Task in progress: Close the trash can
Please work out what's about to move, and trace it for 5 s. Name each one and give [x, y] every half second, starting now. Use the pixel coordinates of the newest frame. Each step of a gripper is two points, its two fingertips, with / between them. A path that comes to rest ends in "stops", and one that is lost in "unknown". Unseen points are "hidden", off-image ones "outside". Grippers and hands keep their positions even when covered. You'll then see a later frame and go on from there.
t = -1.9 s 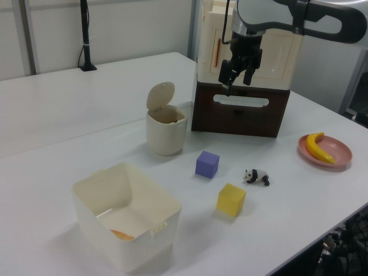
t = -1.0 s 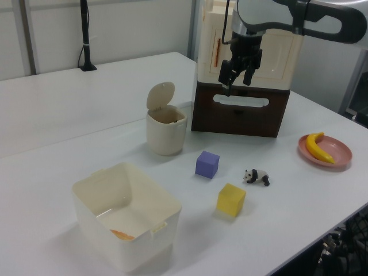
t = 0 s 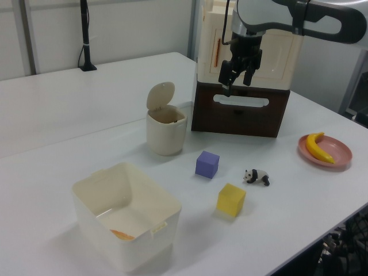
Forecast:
gripper: [246, 85]/[227, 95] [246, 85]/[227, 95] [246, 85]/[227, 95] [243, 88]/[229, 96] [236, 95]/[236, 95] [228, 87]/[227, 87] [200, 79]/[200, 79] [184, 65]/[183, 65] [175, 67]/[175, 68] [169, 77]/[169, 77] [165, 78]/[165, 78]

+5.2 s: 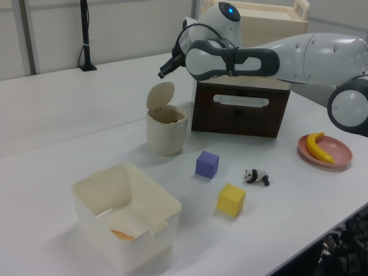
beige trash can lid: [160, 96] [160, 96] [160, 96] [160, 96] [161, 97] [163, 99] [164, 100] [165, 102] [166, 106] [166, 109] [167, 112]
gripper: [161, 76]/[161, 76] [161, 74]/[161, 75] [161, 79]/[160, 79] [160, 80]/[159, 80] [160, 82]/[160, 82] [161, 91]/[161, 91] [166, 89]/[166, 89] [172, 92]/[172, 92] [173, 100]/[173, 100] [174, 106]/[174, 106] [176, 112]/[176, 113]

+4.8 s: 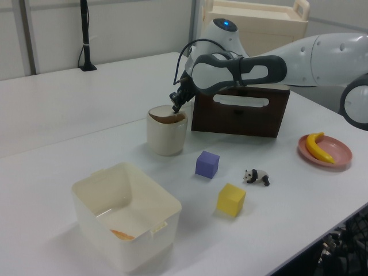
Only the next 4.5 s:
gripper: [175, 109]/[175, 109] [177, 116]/[176, 116] [177, 118]/[177, 118] [177, 117]/[177, 118] [181, 104]/[181, 104] [208, 82]/[208, 82] [223, 87]/[221, 88] [240, 78]/[226, 82] [246, 74]/[223, 82] [245, 76]/[223, 84]

